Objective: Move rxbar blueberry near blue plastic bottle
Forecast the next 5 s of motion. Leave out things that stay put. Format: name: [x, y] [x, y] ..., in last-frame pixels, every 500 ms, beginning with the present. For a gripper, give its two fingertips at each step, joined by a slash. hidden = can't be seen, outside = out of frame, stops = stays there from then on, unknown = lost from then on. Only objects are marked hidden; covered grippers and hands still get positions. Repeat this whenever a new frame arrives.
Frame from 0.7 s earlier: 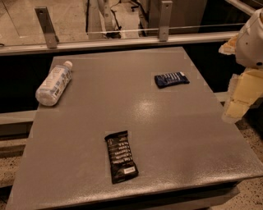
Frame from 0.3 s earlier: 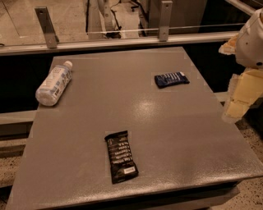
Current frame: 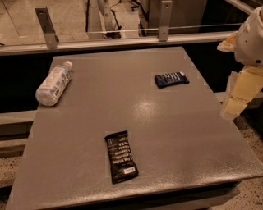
dark blue RXBAR blueberry bar: [172, 80] [172, 80] [172, 80] [172, 80] [172, 80] [172, 80] [171, 78] [171, 74] [172, 67] [171, 62] [156, 63]
robot gripper: [226, 116]/[219, 48] [206, 97]/[202, 42] [193, 89]/[191, 44] [184, 88]/[183, 51] [176, 89]/[175, 61] [173, 85]/[172, 69] [171, 82]/[170, 70] [171, 78]/[170, 67] [171, 71]/[170, 60] [170, 66]/[169, 55] [156, 67]/[155, 56]

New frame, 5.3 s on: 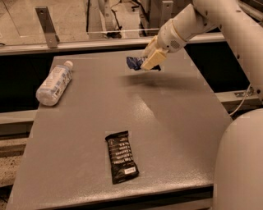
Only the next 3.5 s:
dark blue RXBAR blueberry bar: [143, 64] [125, 65] [109, 67] [96, 69] [90, 71] [89, 71] [90, 73] [88, 73]
robot gripper: [143, 68]/[142, 57] [125, 69]/[124, 58] [109, 71]/[108, 60] [97, 74]/[96, 62] [90, 75]/[89, 64] [89, 76]/[89, 60] [93, 81]/[95, 50] [114, 75]/[115, 38]

